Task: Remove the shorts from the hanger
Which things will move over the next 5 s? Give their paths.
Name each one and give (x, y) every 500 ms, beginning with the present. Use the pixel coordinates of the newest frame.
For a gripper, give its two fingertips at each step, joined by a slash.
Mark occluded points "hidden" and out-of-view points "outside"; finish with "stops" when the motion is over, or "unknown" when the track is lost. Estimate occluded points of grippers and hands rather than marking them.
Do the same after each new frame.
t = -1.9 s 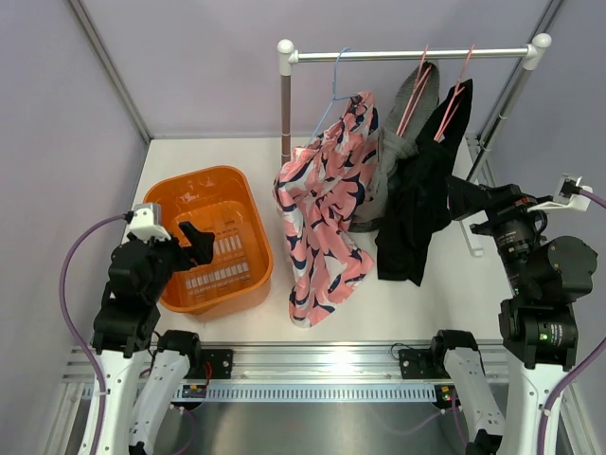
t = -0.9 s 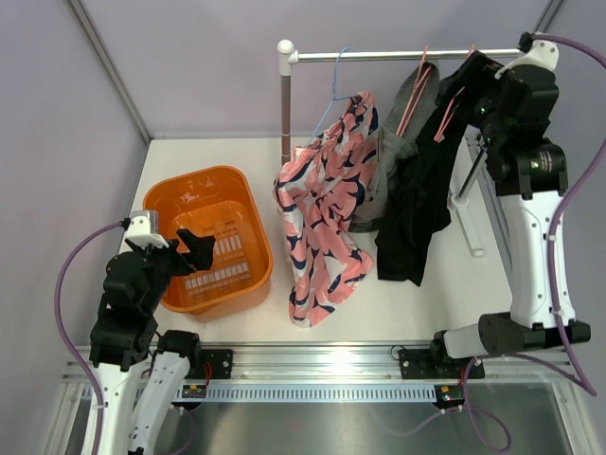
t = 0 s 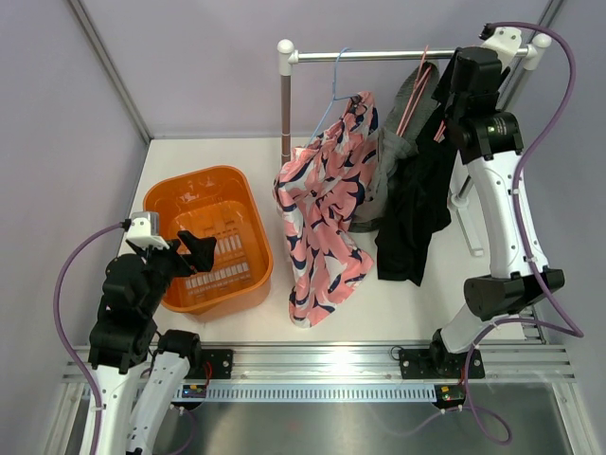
black shorts: (419, 194) (419, 194) (421, 193) (420, 193) (423, 192) (424, 216) (421, 274) (419, 286) (418, 292) stops
pink wire hanger: (454, 102) (454, 102) (456, 100) (454, 100) (457, 111) (455, 148) (441, 213) (433, 231) stops
robot's left gripper: (180, 240)/(214, 237) (180, 240)/(214, 237) (180, 240)/(214, 237) (180, 240)/(214, 237) (180, 240)/(214, 237) (190, 239)/(222, 239) (241, 230)/(266, 243) (302, 211)/(331, 232) (346, 197)/(384, 219) (356, 191)/(395, 212) (363, 191)/(402, 211)
robot's right gripper: (451, 84)/(473, 93) (449, 83)/(463, 89) (458, 84)/(464, 86) (462, 85)/(462, 85) (468, 82)/(468, 82) (467, 120)/(467, 120) (443, 189)/(444, 189) (426, 211)/(426, 211) (425, 208)/(426, 208) (429, 205)/(429, 205) (430, 205)/(430, 205)

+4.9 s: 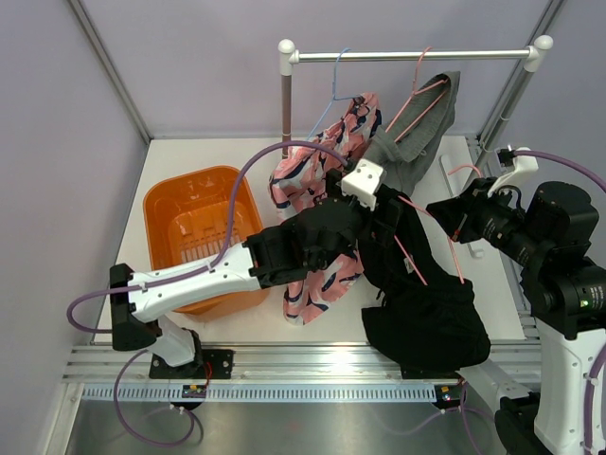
black shorts: (418, 292) (418, 291) (417, 283) (417, 278) (417, 323) (377, 284) (229, 205) (144, 163) (203, 182) (198, 192) (211, 220)
pink wire hanger: (432, 235) (432, 235) (433, 231) (437, 227) (441, 209) (453, 179) (457, 171) (457, 173) (455, 179) (454, 178) (464, 181)
robot's left gripper: (361, 190)/(400, 210) (373, 199)/(392, 208) (370, 174)/(370, 174) (370, 170)/(370, 170) (410, 253)/(410, 254) (390, 251)/(390, 251) (67, 10)/(68, 10) (123, 61)/(124, 61) (116, 38)/(116, 38) (152, 96)/(152, 96) (202, 178)/(236, 172)
robot's right gripper: (430, 205)/(430, 205) (431, 206)/(431, 206) (436, 204)/(437, 204) (445, 205)/(445, 205) (448, 180)/(448, 180) (469, 138)/(469, 138) (485, 134)/(485, 134) (480, 134)/(480, 134) (475, 138)/(475, 138) (470, 137)/(470, 137) (473, 148)/(473, 148)

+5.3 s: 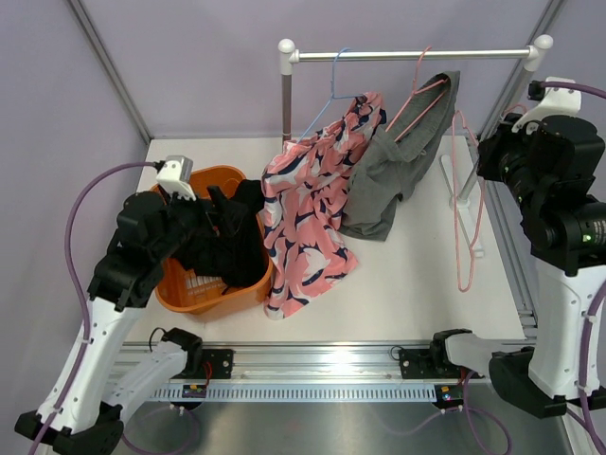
pink wire hanger: (472, 187) (480, 151) (479, 126) (476, 113) (473, 110) (472, 111) (473, 117) (478, 118) (478, 118) (485, 118) (487, 116)
robot's left gripper: (213, 202)/(246, 205) (222, 237)/(251, 245) (223, 243)/(252, 253) (226, 246)/(254, 257) stops
robot's right gripper: (483, 144)/(483, 144) (495, 116)/(496, 116) (494, 83)/(495, 83) (490, 72)/(490, 72) (479, 67)/(479, 67) (477, 72)/(478, 72) (477, 78)/(478, 78) (477, 79)/(483, 79) (490, 78)/(502, 82) (467, 82)/(487, 89) (411, 92)/(435, 99)

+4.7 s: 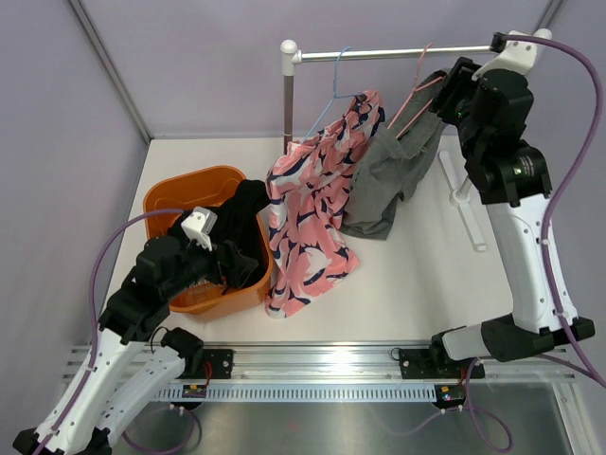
pink wire hanger: (488, 118) (486, 116) (474, 109) (473, 112) (478, 112) (492, 118) (486, 121) (487, 120) stops
grey shorts: (394, 160) (394, 160) (392, 159) (388, 159) (391, 163) (407, 186) (422, 242) (424, 274) (422, 286) stops
pink wire hanger: (408, 109) (408, 109) (408, 107) (409, 106) (414, 109) (430, 133) (441, 189) (435, 222) (427, 233) (426, 237) (428, 240)
robot's left gripper: (228, 249)/(257, 261) (228, 249)/(257, 260) (228, 249)/(257, 260) (228, 249)/(257, 260) (229, 249)/(257, 260) (230, 249)/(258, 260) (230, 248)/(259, 260) (213, 192)/(244, 204) (319, 198)/(353, 218) (361, 194)/(396, 212) (378, 198)/(383, 200)
robot's right gripper: (441, 86)/(463, 93) (405, 92)/(428, 100) (404, 82)/(426, 90) (416, 85)/(417, 85) (419, 90)/(419, 90) (435, 107)/(435, 107) (451, 166)/(451, 166) (438, 203)/(438, 203) (426, 211)/(426, 211) (426, 215)/(426, 215) (430, 220)/(430, 220)

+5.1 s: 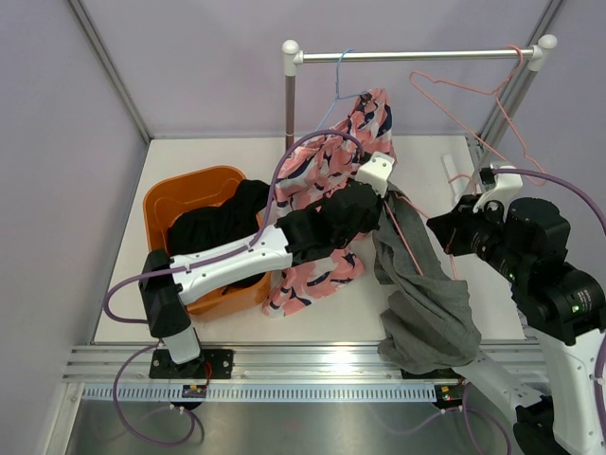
grey shorts: (423, 290) (419, 282) (418, 283) (421, 293) (412, 322) (319, 255) (164, 180) (207, 216) (211, 198) (219, 225) (228, 237)
pink wire hanger: (429, 241) (429, 239) (429, 238) (431, 237) (433, 236) (431, 228) (431, 225) (430, 225) (430, 224) (428, 224) (428, 210)
robot's left gripper: (378, 197)/(379, 197) (371, 174)/(373, 174) (372, 178)/(374, 178) (375, 212)/(376, 212) (402, 302)/(402, 304) (319, 204)/(320, 206) (61, 64)/(62, 65) (203, 106)/(205, 107) (152, 90)/(154, 90) (196, 170)/(197, 169) (199, 218)/(233, 213)
robot's right gripper: (431, 220)/(431, 220) (433, 221)/(433, 221) (435, 221)/(435, 221) (440, 219)/(440, 219) (436, 200)/(436, 200) (433, 195)/(433, 195) (435, 192)/(435, 192) (433, 192)/(433, 192) (434, 192)/(434, 192) (428, 191)/(428, 191) (422, 189)/(422, 189)

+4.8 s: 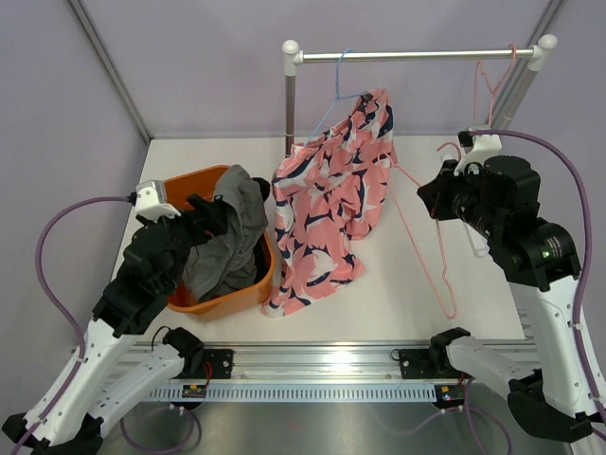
grey shorts: (227, 235) (228, 240) (238, 241) stops
pink wire hanger: (425, 223) (433, 184) (444, 129) (438, 113) (434, 117) (441, 122) (441, 120) (440, 117) stops
robot's left gripper: (190, 211)/(224, 200) (201, 231)/(235, 232) (194, 248)/(227, 256) (194, 251)/(227, 260) stops
robot's right gripper: (422, 190)/(422, 190) (433, 160)/(433, 160) (447, 89)/(447, 89) (441, 79)/(441, 79) (434, 90)/(434, 90) (431, 94)/(448, 96) (444, 95)/(471, 102) (352, 110)/(381, 111) (324, 90)/(358, 93) (322, 86)/(353, 90) (332, 90)/(353, 93)

